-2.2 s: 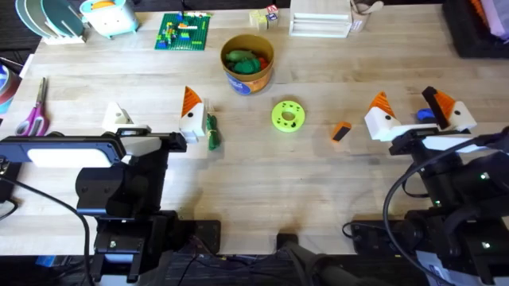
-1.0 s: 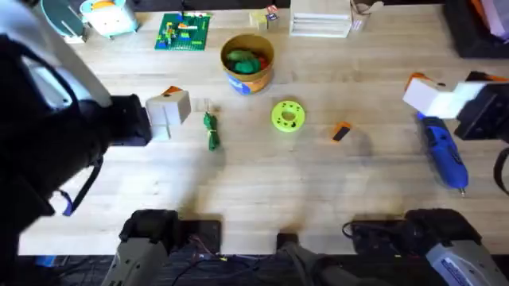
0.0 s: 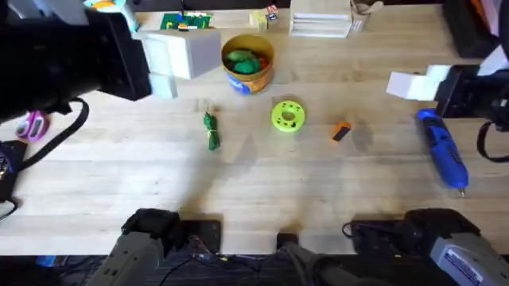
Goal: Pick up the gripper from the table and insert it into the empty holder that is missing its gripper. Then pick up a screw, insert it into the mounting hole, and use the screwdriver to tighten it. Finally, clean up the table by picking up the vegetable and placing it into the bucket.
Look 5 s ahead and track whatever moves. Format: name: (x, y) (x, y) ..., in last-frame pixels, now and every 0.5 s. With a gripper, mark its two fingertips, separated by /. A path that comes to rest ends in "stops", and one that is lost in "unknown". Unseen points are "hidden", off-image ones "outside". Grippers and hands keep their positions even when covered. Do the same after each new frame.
left gripper: (131, 38)/(208, 44) (139, 0)/(231, 8) (147, 0)/(231, 0) (154, 50)/(241, 66) (182, 89)/(254, 117) (204, 102)/(266, 137) (209, 105)/(270, 141) stops
right gripper: (399, 86)/(457, 81) (399, 86)/(457, 81) (399, 86)/(457, 81) (399, 86)/(457, 81) (399, 86)/(457, 81) (399, 86)/(457, 81) (399, 86)/(457, 81) (400, 84)/(458, 79) (356, 107)/(411, 105) (328, 120)/(376, 127) (325, 122)/(365, 137)

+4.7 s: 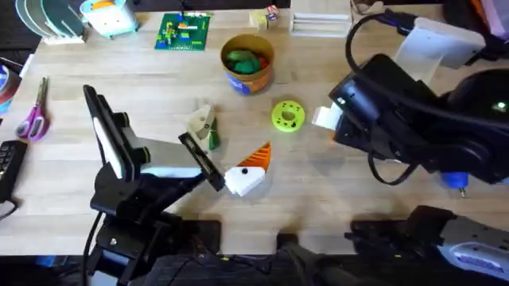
orange gripper finger with black pad: (341, 131) (341, 131) (341, 131) (341, 131) (341, 131) (334, 126) (300, 108) (257, 111) (234, 121) (225, 121) (218, 119)
right gripper: (324, 120)/(368, 133) (326, 124)/(363, 141) (328, 125)/(360, 141) (329, 127)/(357, 141) (332, 129)/(352, 139) (328, 125)/(340, 132) (288, 107)/(296, 114) (247, 109)/(254, 117) (227, 117)/(235, 126) (221, 115)/(229, 125) (212, 114)/(220, 124)

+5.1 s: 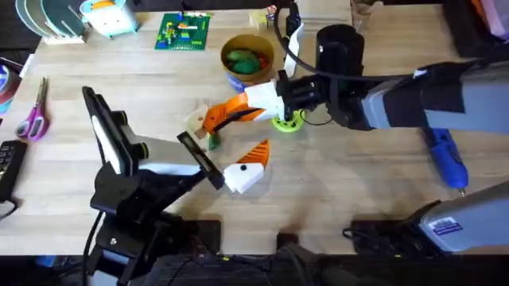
left gripper: (206, 104)/(267, 138) (204, 104)/(266, 137) (204, 104)/(265, 135) (231, 109)/(268, 140) (239, 111)/(269, 141) stops
right gripper: (210, 114)/(219, 124) (206, 112)/(214, 122) (204, 111)/(213, 121) (207, 107)/(217, 120) (220, 91)/(231, 107) (251, 64)/(266, 81) (278, 117)/(305, 111) (283, 132)/(305, 116) (288, 130)/(299, 120) (291, 122)/(295, 118) (290, 115)/(294, 112)

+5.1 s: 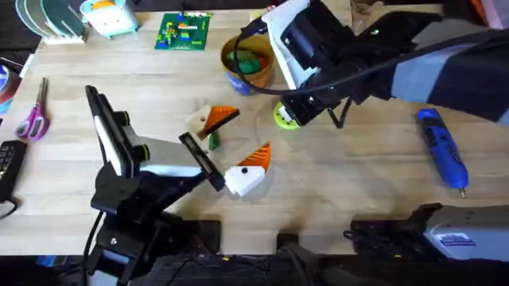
orange gripper finger with black pad: (218, 121) (218, 121) (224, 124) (229, 127) (230, 128) (230, 128) (230, 128) (230, 128) (230, 128) (237, 139) (242, 146)
small black screw: hidden hidden hidden hidden hidden hidden hidden hidden (216, 124) (222, 137) (226, 146)
left gripper: (239, 111)/(270, 141) (239, 111)/(270, 141) (246, 116)/(274, 150) (252, 121)/(277, 159) (253, 122)/(278, 161) (253, 122)/(278, 161) (253, 122)/(278, 161) (253, 122)/(278, 161) (253, 122)/(278, 161) (260, 132)/(271, 149) (264, 139)/(266, 141)
right gripper: (290, 114)/(294, 110) (278, 83)/(282, 80) (235, 103)/(239, 100) (214, 119)/(218, 116) (213, 122)/(217, 119) (214, 126)/(218, 122) (210, 127)/(222, 118) (225, 121)/(251, 98) (275, 100)/(306, 67) (292, 95)/(329, 48) (335, 91)/(372, 58)

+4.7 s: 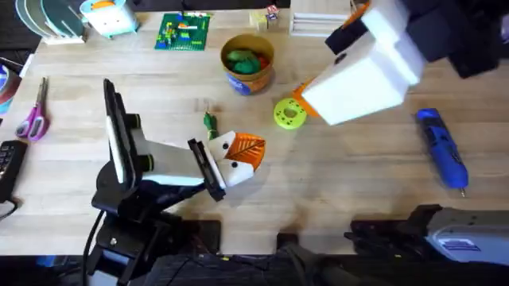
blue electric screwdriver: (443, 151) (443, 151) (443, 151) (443, 151) (443, 151) (443, 151) (443, 151) (444, 151) (446, 147) (449, 137) (427, 68)
right gripper: (293, 95)/(328, 45) (363, 88)/(402, 67) (396, 83)/(436, 79) (413, 108)/(455, 106) (420, 128)/(460, 124) (417, 131)/(453, 127) (414, 133)/(449, 130) (416, 134)/(447, 130) (425, 129)/(450, 125) (433, 118)/(458, 115) (420, 53)/(447, 51)

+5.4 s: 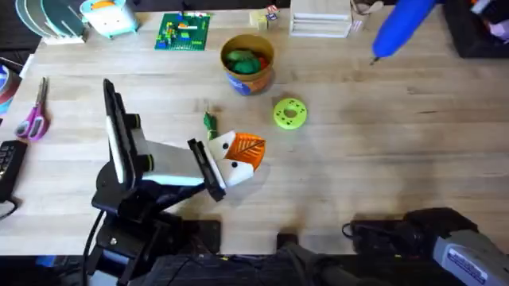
orange gripper finger with black pad: (242, 146) (242, 146) (242, 146) (242, 146) (242, 146) (242, 146) (242, 146) (242, 146) (242, 146) (239, 142) (230, 128)
small black screw: (226, 146) (226, 146) (226, 146) (226, 146) (226, 146) (226, 146) (226, 146) (226, 146) (226, 146) (223, 141) (215, 126)
blue electric screwdriver: (410, 12) (266, 38) (229, 58) (221, 68) (226, 64) (239, 51) (253, 38) (318, 16) hidden hidden (342, 75)
left gripper: (264, 139)/(266, 141) (264, 139)/(266, 141) (264, 139)/(266, 141) (264, 139)/(266, 141) (264, 139)/(266, 141) (264, 139)/(266, 141) (264, 139)/(266, 141) (264, 139)/(266, 141) (264, 139)/(266, 141) (261, 135)/(269, 146) (253, 122)/(278, 161)
right gripper: (410, 0)/(437, 0) (253, 4)/(264, 0) (200, 31)/(227, 0) (192, 42)/(222, 7) (198, 39)/(226, 9) (214, 24)/(237, 5) (229, 10)/(248, 0) (312, 28)/(324, 11) (325, 79)/(339, 54) (318, 81)/(345, 48) (313, 68)/(348, 36)

